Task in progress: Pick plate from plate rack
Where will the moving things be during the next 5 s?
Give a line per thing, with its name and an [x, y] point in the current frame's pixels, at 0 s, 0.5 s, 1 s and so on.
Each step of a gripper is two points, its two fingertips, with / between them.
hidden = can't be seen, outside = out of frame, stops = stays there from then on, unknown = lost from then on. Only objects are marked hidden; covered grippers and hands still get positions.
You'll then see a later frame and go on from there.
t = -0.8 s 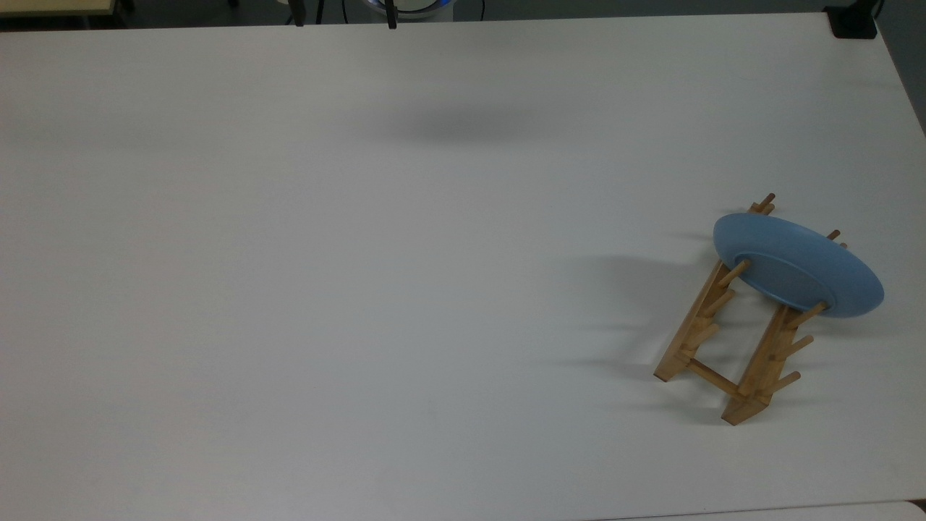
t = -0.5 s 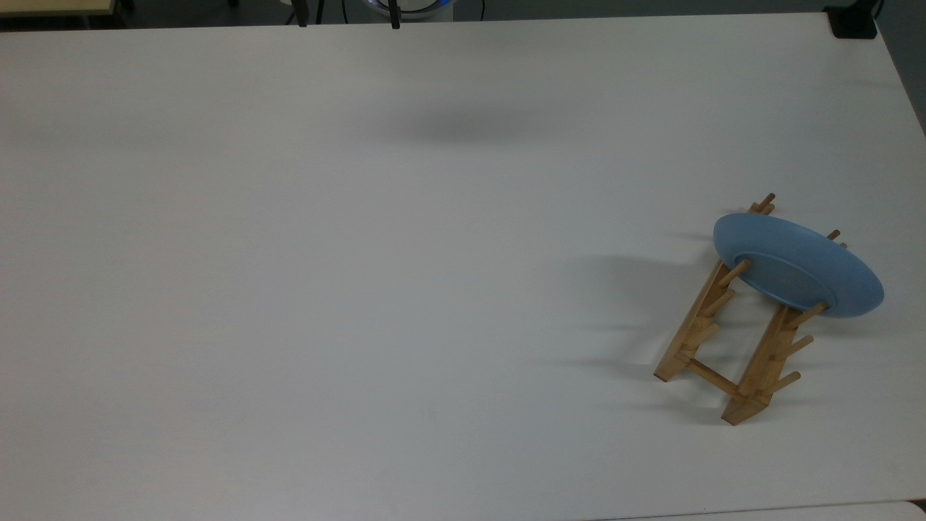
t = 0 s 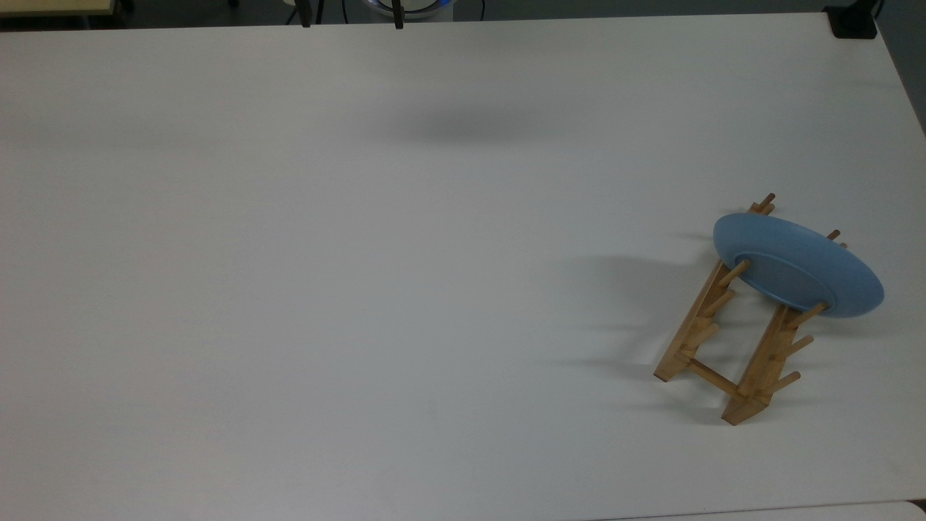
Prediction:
blue plate: [799, 265] [799, 265] [799, 265] [799, 265] [799, 265] [799, 265] [799, 265] [799, 265] [802, 264] [813, 269] [842, 249]
gripper: [312, 23]/[396, 25] [313, 24]/[396, 25] [320, 31]/[402, 16] [445, 46]/[525, 23] [588, 100]/[659, 89] [684, 156]/[746, 157] [731, 183]/[786, 187] [736, 214]/[792, 219] [744, 231]/[775, 234] [757, 234]/[762, 235] [781, 214]/[787, 214]

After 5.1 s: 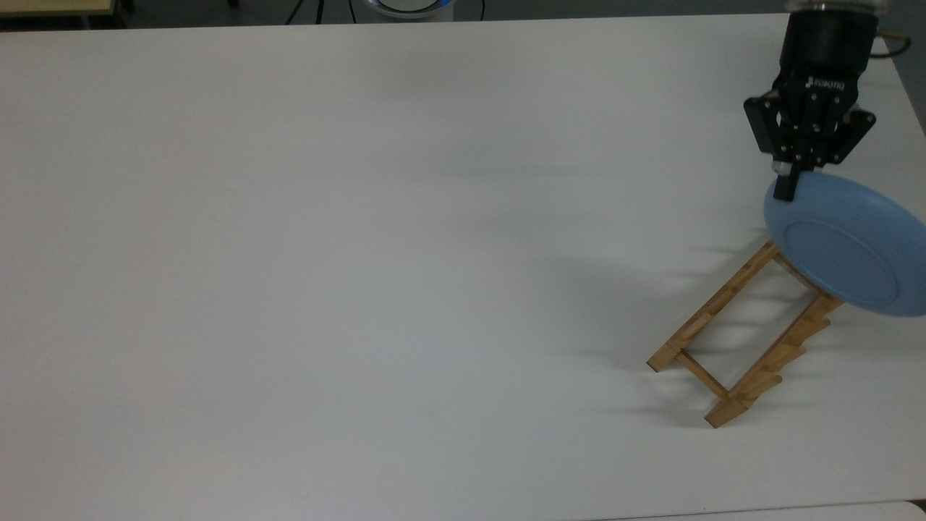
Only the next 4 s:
blue plate: [849, 243] [754, 188] [562, 130] [443, 128] [411, 162] [407, 174] [399, 178] [402, 185] [402, 185]
gripper: [784, 203]/[791, 204] [677, 140]/[684, 141] [490, 90]/[497, 89] [361, 110]/[367, 108] [349, 157]/[354, 156] [344, 168]/[349, 167] [317, 176]/[355, 168] [279, 138]/[350, 140] [320, 33]/[398, 44]

